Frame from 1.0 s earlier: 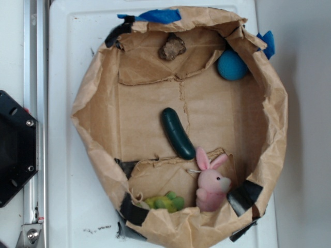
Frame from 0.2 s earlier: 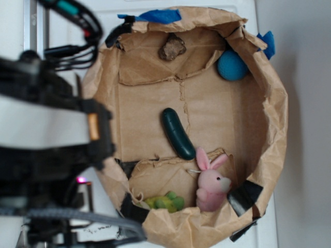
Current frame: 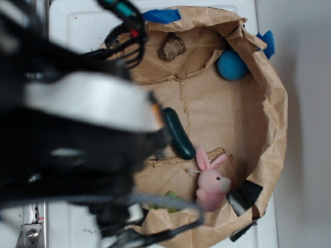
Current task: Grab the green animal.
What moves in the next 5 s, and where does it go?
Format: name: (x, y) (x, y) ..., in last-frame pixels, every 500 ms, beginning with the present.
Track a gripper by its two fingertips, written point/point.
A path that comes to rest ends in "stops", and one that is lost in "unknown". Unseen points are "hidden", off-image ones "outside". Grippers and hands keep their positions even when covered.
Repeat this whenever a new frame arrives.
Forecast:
green plush animal: (162, 204) (162, 204) (162, 204) (162, 204) (162, 204) hidden hidden hidden (167, 204) (163, 161) (154, 112)
pink plush bunny: (212, 183) (212, 183) (212, 183) (212, 183) (212, 183) (210, 188) (208, 192) (208, 191) (208, 191) (208, 186) (206, 186)
dark green toy cucumber: (177, 134) (177, 134) (177, 134) hidden hidden hidden (179, 130) hidden hidden hidden (178, 116)
robot's right gripper: (111, 109)/(128, 184) (112, 130)/(151, 183) (125, 125)/(164, 174) (153, 117)/(189, 151) (155, 147)/(189, 181) (146, 172)/(180, 208) (141, 190)/(174, 227) (141, 198)/(172, 231) (149, 192)/(171, 216) (163, 143)/(178, 166) (153, 100)/(163, 129)

